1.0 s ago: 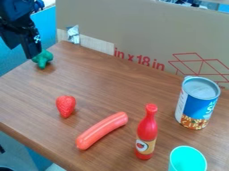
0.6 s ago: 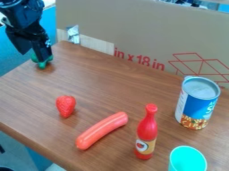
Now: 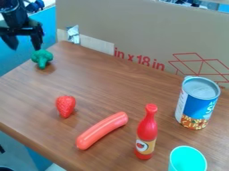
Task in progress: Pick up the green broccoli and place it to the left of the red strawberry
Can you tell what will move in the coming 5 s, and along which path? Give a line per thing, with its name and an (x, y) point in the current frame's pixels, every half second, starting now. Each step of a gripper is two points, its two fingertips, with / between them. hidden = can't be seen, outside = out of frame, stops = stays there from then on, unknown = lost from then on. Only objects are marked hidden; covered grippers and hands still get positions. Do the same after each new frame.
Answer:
green toy broccoli: (42, 58) (42, 58) (42, 58) (42, 58) (42, 58) (42, 58) (41, 58) (37, 56) (32, 54) (28, 57) (23, 79)
black robot gripper: (15, 50)/(38, 50) (16, 58)/(39, 55) (15, 64)/(38, 61) (15, 68)/(38, 65) (20, 70)/(42, 66) (27, 69)/(46, 66) (33, 69)/(48, 67) (28, 68)/(41, 67) (23, 67)/(34, 68) (17, 71)/(26, 72) (10, 92)/(19, 94)

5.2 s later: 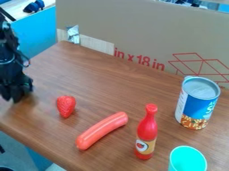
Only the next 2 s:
green toy broccoli: (21, 88) (24, 91) stops
black robot gripper: (7, 100)/(16, 103) (9, 100)/(23, 103) (6, 80)/(28, 83) (25, 66)/(48, 69) (58, 68)/(80, 75)

